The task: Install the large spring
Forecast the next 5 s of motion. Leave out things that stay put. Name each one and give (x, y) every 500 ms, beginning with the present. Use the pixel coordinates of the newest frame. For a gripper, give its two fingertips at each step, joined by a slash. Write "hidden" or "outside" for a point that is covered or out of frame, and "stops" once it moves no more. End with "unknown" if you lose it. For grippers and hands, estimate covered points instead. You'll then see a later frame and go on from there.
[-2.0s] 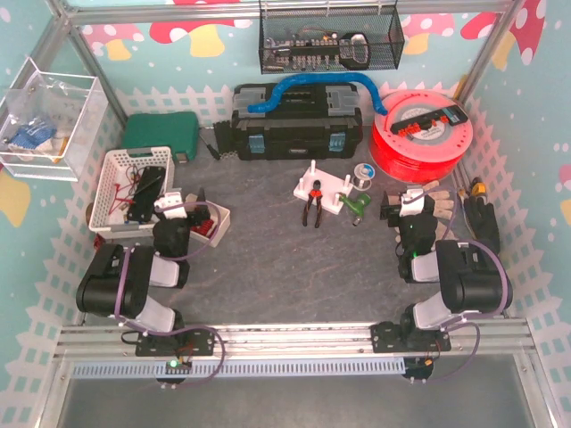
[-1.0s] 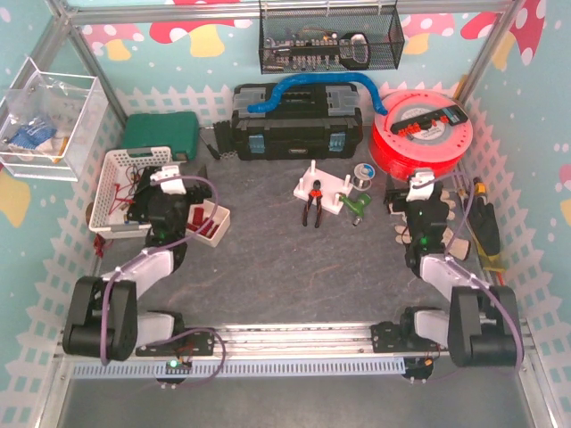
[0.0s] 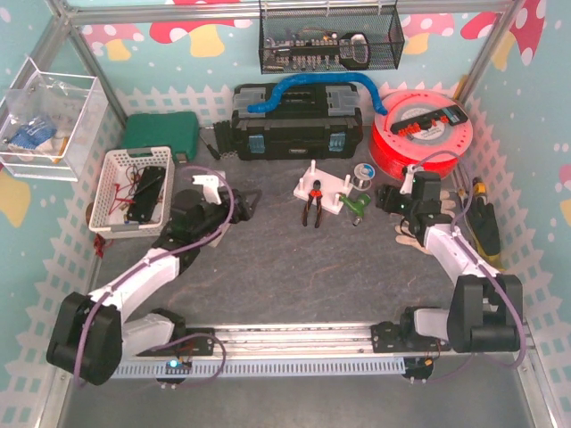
green hose nozzle: (356, 207) (356, 207) (356, 207) (356, 206) (354, 202) (367, 206) (379, 212) hidden hidden (385, 226) hidden
robot's left gripper: (239, 192)/(261, 193) (260, 210)/(285, 217) (253, 210)/(281, 218) (252, 209)/(280, 217) (253, 210)/(280, 218) (252, 209)/(280, 217) (251, 209)/(279, 217) (251, 209)/(279, 218) (263, 213)/(288, 227) (261, 213)/(288, 227) (254, 209)/(282, 221)
robot's right gripper: (376, 189)/(398, 194) (354, 208)/(368, 208) (351, 216)/(365, 216) (353, 213)/(365, 214) (355, 209)/(363, 211) (366, 207)/(372, 209) (381, 230)/(388, 233) (377, 232)/(396, 240) (354, 218)/(371, 221) (326, 220)/(338, 220) (315, 207)/(327, 207)

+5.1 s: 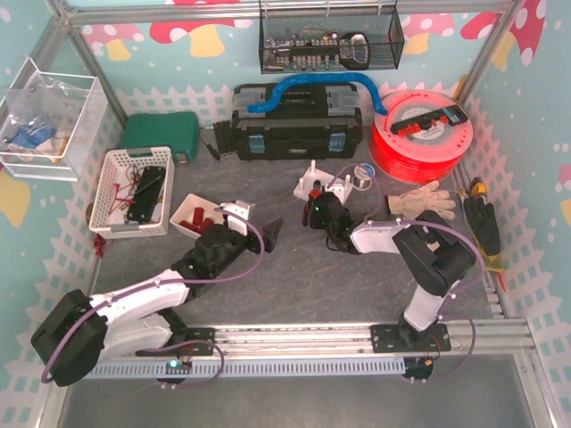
orange and black pliers: (313, 202) (313, 202) (313, 202) (320, 201) (334, 204) (350, 210) (380, 240) (388, 248) stops
robot's left gripper: (254, 209)/(282, 221) (253, 209)/(281, 221) (253, 209)/(281, 221) (253, 209)/(281, 221) (252, 209)/(281, 221) (250, 209)/(279, 220) (250, 209)/(279, 220) (249, 209)/(278, 220) (248, 208)/(277, 219) (236, 203)/(266, 205) (205, 203)/(235, 196)
robot's right gripper: (315, 207)/(327, 208) (314, 212)/(325, 212) (319, 211)/(323, 211) (325, 212)/(329, 212) (329, 205)/(334, 205) (353, 218)/(358, 218) (386, 249)/(391, 252) (390, 253)/(394, 256) (385, 241)/(400, 251) (362, 213)/(393, 217) (343, 214)/(371, 210)

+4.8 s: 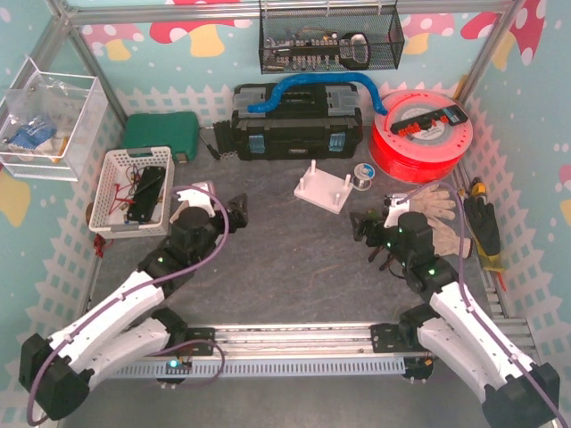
large red spring: hidden hidden (198, 217) (198, 217) (198, 217) (198, 217) (198, 217) hidden hidden hidden (280, 185)
robot's left gripper: (214, 200)/(245, 196) (202, 207)/(225, 197) (208, 201)/(220, 193) (192, 212)/(205, 208) (188, 210)/(199, 210) (190, 215)/(202, 215) (193, 217)/(204, 217) (195, 215)/(204, 215) (198, 191)/(208, 190) (243, 181)/(252, 185) (283, 190)/(289, 198)
robot's right gripper: (352, 214)/(382, 212) (336, 216)/(362, 209) (347, 212)/(374, 209) (349, 219)/(377, 219) (349, 220)/(378, 220) (351, 221)/(380, 222) (353, 217)/(383, 219) (355, 216)/(385, 219) (353, 207)/(381, 210) (328, 188)/(348, 188) (302, 180)/(314, 178)

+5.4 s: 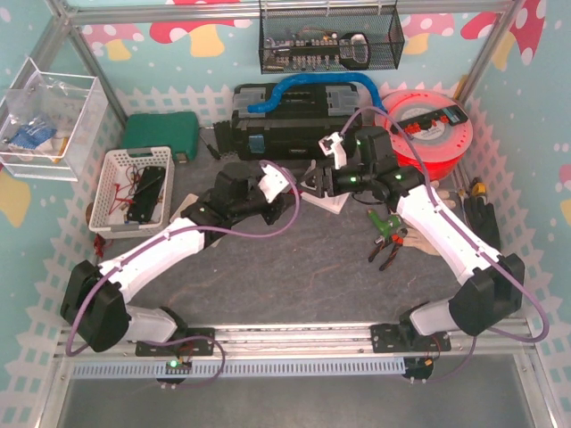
robot's left gripper: (294, 190)/(300, 199) (297, 191)/(303, 200) (297, 186)/(303, 196) (264, 169)/(291, 192) (215, 175)/(247, 177) (199, 183)/(229, 178) stops
robot's right gripper: (296, 184)/(306, 182) (294, 189)/(304, 187) (295, 188)/(300, 187) (318, 165)/(325, 165) (346, 163)/(355, 164) stops

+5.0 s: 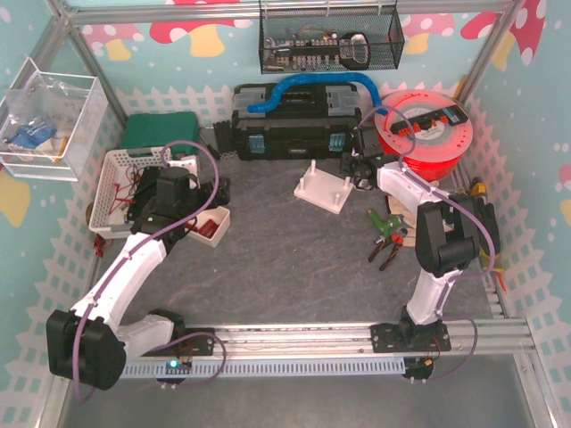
large red spring: (208, 227) (208, 227) (208, 227) (208, 227) (208, 227) (208, 227) (208, 227) (208, 227) (208, 227) (213, 219) (230, 197)
robot's left gripper: (198, 187)/(228, 181) (198, 187)/(228, 181) (198, 187)/(228, 181) (198, 191)/(228, 184) (202, 202)/(220, 196) (203, 207)/(216, 207) (201, 216)/(212, 220) (200, 220)/(212, 225) (204, 223)/(212, 227) (204, 212)/(212, 215) (200, 180)/(210, 180)
robot's right gripper: (346, 164)/(354, 165) (347, 165)/(356, 165) (348, 172)/(356, 172) (343, 178)/(353, 179) (343, 164)/(370, 165) (349, 179)/(378, 179) (351, 180)/(381, 179) (352, 182)/(382, 182) (359, 182)/(390, 183) (360, 181)/(390, 183) (346, 174)/(371, 175)

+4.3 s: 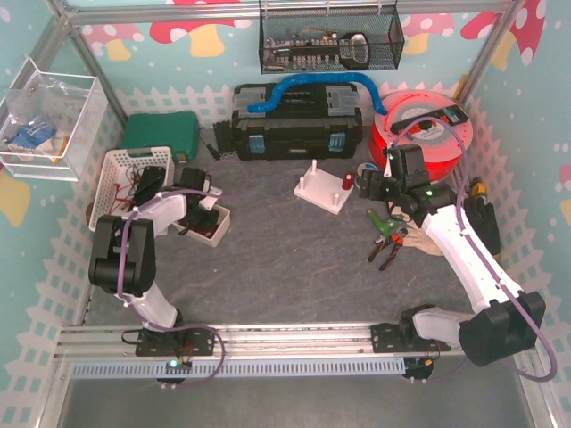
large red spring: (207, 226) (224, 205) (241, 183) (257, 163) (267, 154) (272, 154) (283, 170) (285, 171) hidden hidden hidden
robot's left gripper: (205, 222)/(212, 224) (202, 192)/(210, 193) (214, 163)/(222, 160) (258, 157)/(265, 154) (270, 151)/(276, 147) (271, 149)/(277, 145) (253, 151)/(264, 147) (269, 159)/(280, 157) (284, 165)/(289, 164) (279, 149)/(285, 149) (302, 161)/(309, 163)
robot's right gripper: (361, 180)/(392, 182) (353, 178)/(380, 180) (314, 172)/(337, 166) (273, 171)/(289, 159) (257, 169)/(272, 158) (266, 161)/(274, 157) (280, 180)/(286, 172) (282, 177)/(288, 168) (282, 177)/(288, 167) (293, 199)/(313, 176) (336, 210)/(369, 201)

